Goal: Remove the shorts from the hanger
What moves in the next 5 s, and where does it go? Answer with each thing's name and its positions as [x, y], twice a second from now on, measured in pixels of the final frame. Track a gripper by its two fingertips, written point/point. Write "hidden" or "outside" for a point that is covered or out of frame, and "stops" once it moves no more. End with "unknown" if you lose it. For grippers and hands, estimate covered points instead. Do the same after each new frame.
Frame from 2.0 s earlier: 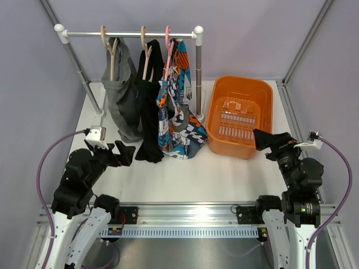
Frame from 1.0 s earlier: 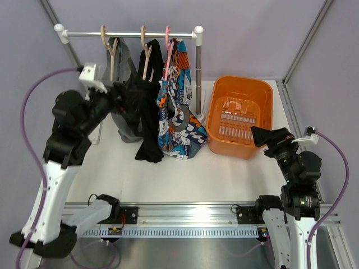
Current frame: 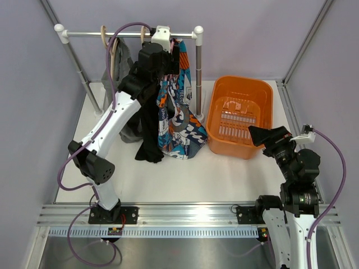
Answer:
colourful patterned shorts: [179, 113] [179, 113] [178, 112] [174, 110] [166, 120] [160, 148] [156, 165] [157, 166] [157, 166] [153, 170] [151, 174]
pink hanger: [168, 59] [168, 59] [168, 60] [161, 59] [157, 75] [159, 110] [158, 135] [160, 145] [160, 146] [156, 146] [154, 136]
robot's left gripper: [158, 58]/[176, 60] [160, 55]/[177, 57] [168, 56]/[169, 56] [162, 51]/[162, 51] [161, 65]/[162, 65] [167, 106]/[168, 106] [170, 132]/[171, 132] [173, 140]/[174, 140] [173, 141]/[173, 141] [166, 143]/[166, 143] [154, 140]/[154, 140]
robot's right gripper: [251, 126]/[261, 134] [250, 127]/[260, 135] [250, 127]/[261, 135] [249, 127]/[260, 135] [247, 127]/[259, 135] [241, 127]/[253, 132] [208, 131]/[223, 131] [193, 134]/[208, 133] [192, 133]/[202, 132] [199, 125]/[199, 125] [198, 123]/[198, 123]

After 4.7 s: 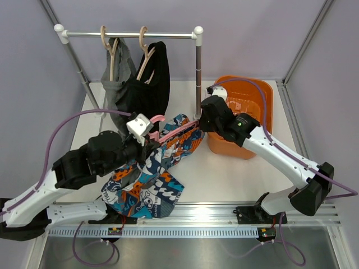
colourful patterned shorts: [148, 173] [154, 174] [165, 170] [213, 119] [251, 118] [250, 135] [248, 140] [248, 141] [248, 141] [255, 131] [261, 112]
pink hanger: [149, 147] [159, 125] [161, 99] [140, 95] [138, 113] [141, 122] [144, 128] [142, 131] [141, 134] stops
robot's left gripper: [158, 143]/[159, 143] [158, 129]/[158, 130] [162, 91]/[163, 92] [135, 81]/[135, 81] [136, 104]/[137, 104] [140, 110]/[141, 110] [144, 116]/[145, 116] [141, 120]/[142, 120] [140, 123]/[140, 123] stops
robot's right gripper: [202, 122]/[202, 122] [198, 124]/[198, 124] [193, 113]/[193, 113] [239, 47]/[239, 47] [305, 15]/[305, 15] [254, 69]/[254, 69] [242, 97]/[257, 103] [282, 114]/[297, 129] [276, 124]/[283, 140] [280, 124]/[280, 124] [293, 74]/[293, 74]

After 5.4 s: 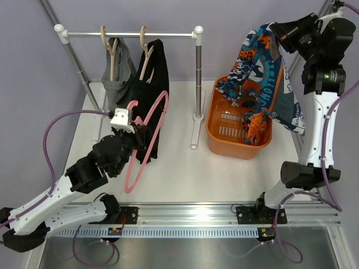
colourful patterned shorts: [263, 81] [244, 106] [238, 121] stops
pink hanger: [144, 137] [144, 137] [148, 137] [155, 125] [163, 102] [168, 79] [169, 66] [176, 68] [176, 70] [178, 70] [179, 71]
robot's left gripper: [144, 126]/[145, 126] [145, 126]/[145, 126] [150, 126]/[151, 126] [157, 115]/[158, 115] [165, 86]/[166, 86] [172, 63]/[173, 63] [171, 49]/[171, 50] [179, 55]/[180, 55] [168, 55]/[177, 58] [144, 52]/[154, 53] [147, 61]/[156, 62]
robot's right gripper: [272, 26]/[272, 26] [251, 59]/[251, 59] [247, 111]/[247, 111] [247, 97]/[260, 107] [260, 84]/[274, 94] [260, 96]/[275, 104] [258, 102]/[273, 109] [256, 105]/[270, 113] [255, 106]/[270, 113] stops

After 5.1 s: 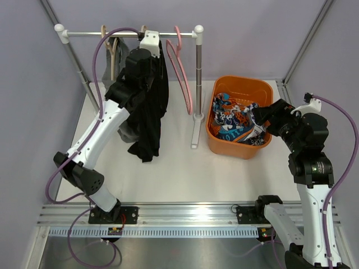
beige hanger of the black shorts: [146, 63] [146, 63] [146, 63] [146, 63] [146, 61] [145, 61] [143, 62] [142, 62] [143, 62] [143, 62] [139, 64]
robot's left gripper: [150, 62]/[159, 63] [152, 62]/[161, 64] [144, 56]/[154, 57] [145, 55]/[155, 56] [145, 55]/[155, 56] [143, 54]/[152, 55] [137, 55]/[147, 56] [134, 50]/[144, 51] [139, 56]/[149, 57] [144, 57]/[145, 57] [141, 56]/[141, 56]
robot's right gripper: [254, 109]/[268, 116] [252, 109]/[267, 117] [252, 108]/[266, 116] [251, 109]/[265, 116] [250, 109]/[264, 116] [249, 110]/[263, 117] [247, 110]/[261, 117] stops

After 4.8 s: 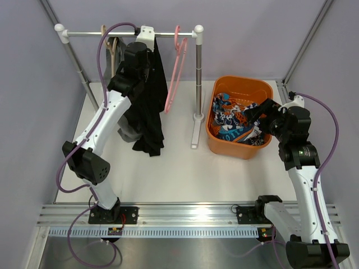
black shorts: [146, 99] [141, 100] [138, 124] [141, 155] [148, 168] [153, 170] [155, 170] [154, 169] [152, 168] stops
beige hanger of the black shorts: [142, 62] [135, 66] [131, 99] [140, 144] [153, 162] [161, 163] [164, 159] [164, 156] [159, 155] [157, 154] [157, 151]
robot's left gripper: [144, 57]/[144, 57] [136, 59]/[136, 59] [135, 92]/[136, 92] [151, 143]/[152, 143] [164, 162]/[164, 162] [174, 159]/[175, 159] [175, 157]/[175, 157] [173, 157]/[174, 157] [167, 157]/[167, 157] [163, 155]/[163, 155] [159, 150]/[160, 150]
robot's right gripper: [246, 111]/[260, 118] [245, 111]/[259, 118] [243, 113]/[257, 119] [225, 124]/[239, 127] [194, 149]/[210, 145] [186, 153]/[202, 149] [189, 151]/[204, 149] [197, 145]/[197, 145] [210, 133]/[210, 133] [209, 133]/[209, 133] [208, 129]/[208, 129]

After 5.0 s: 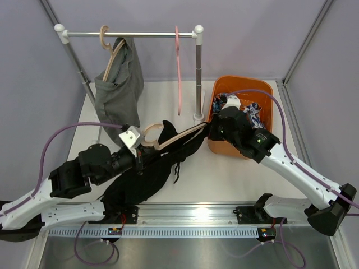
black shorts: [151, 168] [155, 166] [155, 165] [234, 118] [252, 99] [252, 104] [241, 126] [238, 126] [239, 126] [242, 123] [242, 123]
beige hanger of the black shorts: [157, 151] [160, 147] [156, 99] [149, 83] [145, 95] [143, 106] [135, 110] [128, 110] [130, 112] [128, 108] [136, 93]
robot's left gripper: [158, 150]/[159, 150] [164, 143]/[164, 144] [154, 102]/[154, 102] [147, 79]/[148, 79] [138, 93]/[139, 93] [142, 105]/[143, 105] [135, 107]/[136, 108] [123, 100]/[124, 100] [133, 99]/[134, 99] [129, 96]/[130, 96] [137, 80]/[137, 80]
robot's right gripper: [207, 129]/[207, 129] [207, 126]/[207, 126] [196, 133]/[196, 133] [248, 62]/[248, 62] outside [279, 10]/[279, 10] [243, 112]/[243, 112] [228, 124]/[228, 124] [223, 124]/[224, 125] [227, 112]/[230, 114] [227, 111]/[237, 119]

